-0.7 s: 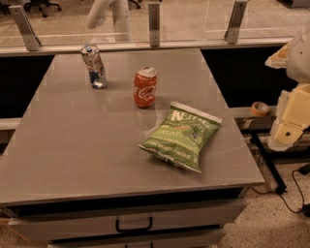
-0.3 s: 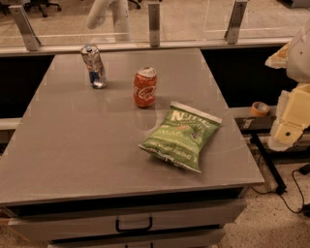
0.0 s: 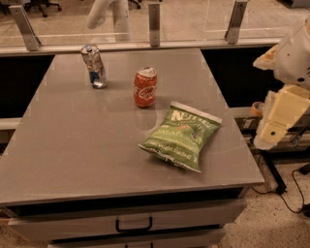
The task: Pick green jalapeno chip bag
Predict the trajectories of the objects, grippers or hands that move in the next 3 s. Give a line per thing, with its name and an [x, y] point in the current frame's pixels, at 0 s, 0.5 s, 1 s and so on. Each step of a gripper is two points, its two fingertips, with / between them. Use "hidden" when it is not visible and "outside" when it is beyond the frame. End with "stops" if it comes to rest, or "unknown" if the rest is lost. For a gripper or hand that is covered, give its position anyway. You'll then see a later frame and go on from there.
green jalapeno chip bag: [181, 137] [181, 137] [181, 137] [181, 137] [184, 134] [188, 131] [193, 127]
robot gripper: [254, 64]/[260, 146] [215, 73]/[225, 155] [187, 89]/[200, 170] [172, 109]/[181, 175] [172, 115]/[177, 164] [179, 115]/[180, 147] [187, 115]/[184, 129]

